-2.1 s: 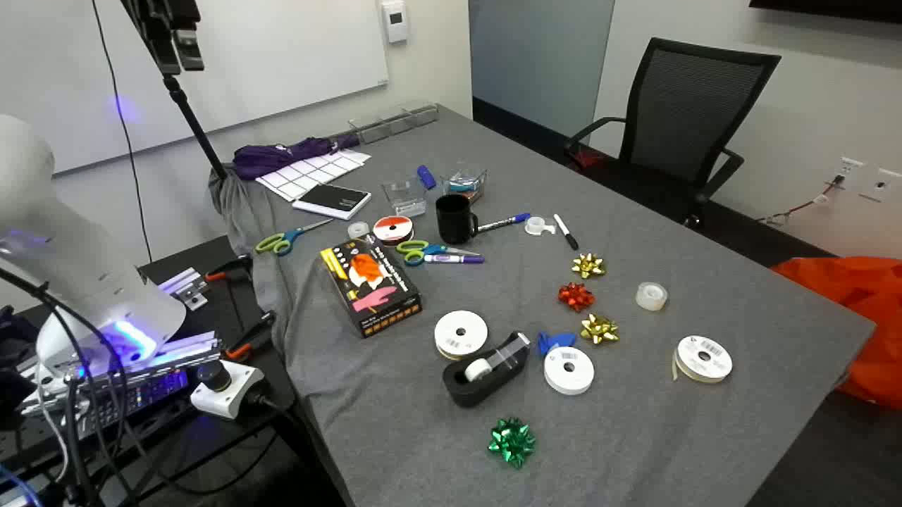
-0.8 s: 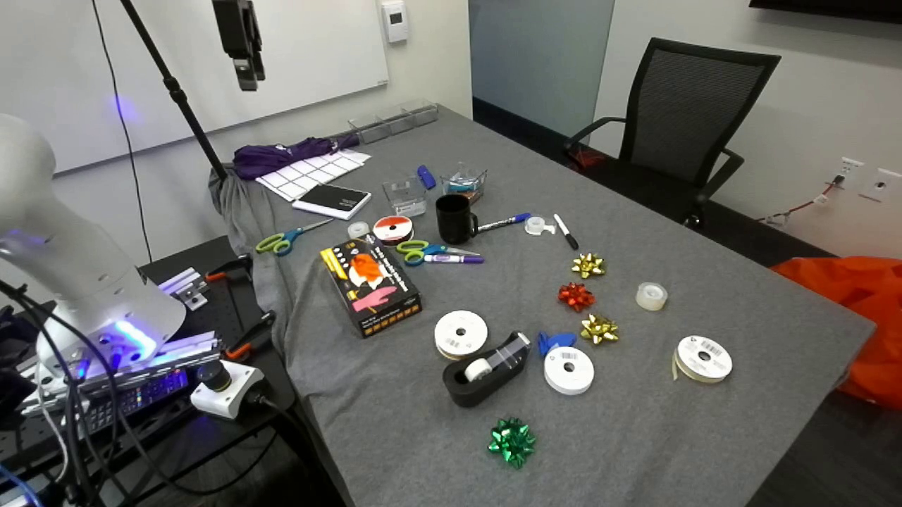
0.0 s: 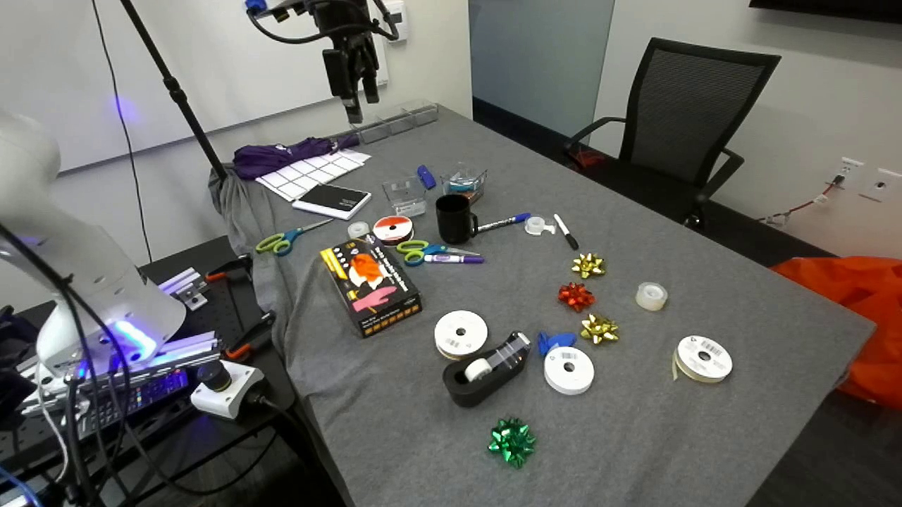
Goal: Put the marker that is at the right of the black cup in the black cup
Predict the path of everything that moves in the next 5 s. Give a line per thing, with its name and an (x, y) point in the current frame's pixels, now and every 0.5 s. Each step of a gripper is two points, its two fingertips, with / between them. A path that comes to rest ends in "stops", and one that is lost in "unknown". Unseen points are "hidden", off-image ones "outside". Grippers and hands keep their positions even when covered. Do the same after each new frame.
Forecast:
gripper: (359, 119)/(373, 101) (364, 118)/(378, 101) (398, 156)/(409, 132) (427, 207)/(436, 182) (436, 242)/(444, 218) (461, 262)/(465, 237) (476, 269)/(480, 243) (479, 269)/(483, 244) (478, 269)/(482, 244) (468, 273)/(473, 248) (469, 276)/(474, 251)

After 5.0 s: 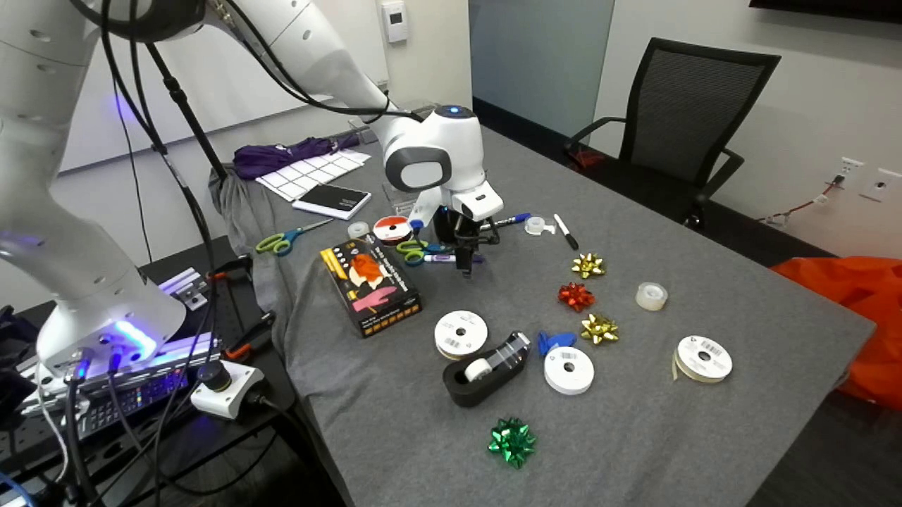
white marker with purple cap: (454, 259) (454, 259) (454, 261) (454, 265) (454, 268) (456, 267) (461, 249) (464, 213) (463, 186) (462, 191) (458, 201)
gripper: (469, 276)/(474, 251) (474, 276)/(478, 256) (478, 271)/(480, 265) (480, 274)/(482, 267) (484, 276)/(485, 272) (485, 275)/(485, 271) (493, 258)/(494, 253) (494, 217)/(495, 213) (492, 177)/(493, 172) (488, 187)/(489, 183) (481, 199)/(482, 194)

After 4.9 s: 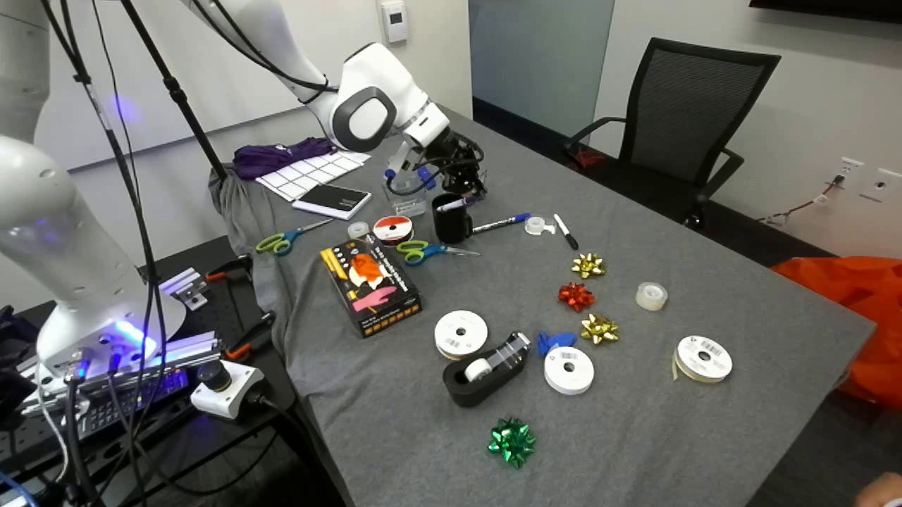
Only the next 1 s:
gripper: (482, 196)/(483, 192) (478, 198)/(480, 193) (467, 209)/(474, 189)

